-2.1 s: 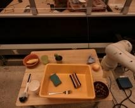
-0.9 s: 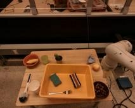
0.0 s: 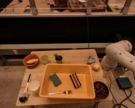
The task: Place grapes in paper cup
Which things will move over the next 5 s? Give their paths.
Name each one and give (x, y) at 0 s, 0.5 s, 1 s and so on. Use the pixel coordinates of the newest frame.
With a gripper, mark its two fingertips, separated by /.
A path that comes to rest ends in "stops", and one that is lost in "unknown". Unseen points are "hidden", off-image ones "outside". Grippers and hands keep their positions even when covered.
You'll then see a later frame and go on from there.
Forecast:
robot's right gripper: (103, 77)/(100, 64) (103, 77)/(100, 64) (104, 77)/(101, 65) (108, 84)/(104, 70) (107, 86)/(102, 72) (104, 92)/(99, 78) (102, 93)/(98, 81) (102, 93)/(98, 81) (101, 92)/(98, 81) (100, 92)/(96, 81) (99, 92)/(96, 82)

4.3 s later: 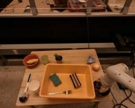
bunch of red grapes: (100, 88) (100, 88) (100, 87) (100, 86) (103, 82) (104, 76) (92, 70) (74, 69) (67, 68) (67, 68) (60, 66)
robot's right gripper: (100, 92)/(97, 81) (100, 92)/(96, 81) (98, 90)/(96, 84) (98, 87)/(98, 86) (102, 83)/(102, 82) (106, 73)/(106, 72) (93, 66)/(93, 65) (74, 65)/(74, 64) (68, 65)/(68, 64) (68, 65)/(68, 64) (61, 63)/(61, 62)

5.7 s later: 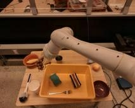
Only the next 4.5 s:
bunch of red grapes: (41, 65) (37, 68) (36, 70) (25, 79) (26, 84) (28, 85) stops
robot's right gripper: (41, 61)/(41, 60) (37, 65)/(37, 64) (37, 66)/(36, 65) (25, 76)/(25, 75) (26, 81)/(26, 80) (28, 82)/(28, 81) (28, 82)/(28, 81) (28, 82)/(28, 81) (30, 86)/(26, 78) (30, 87)/(25, 77)

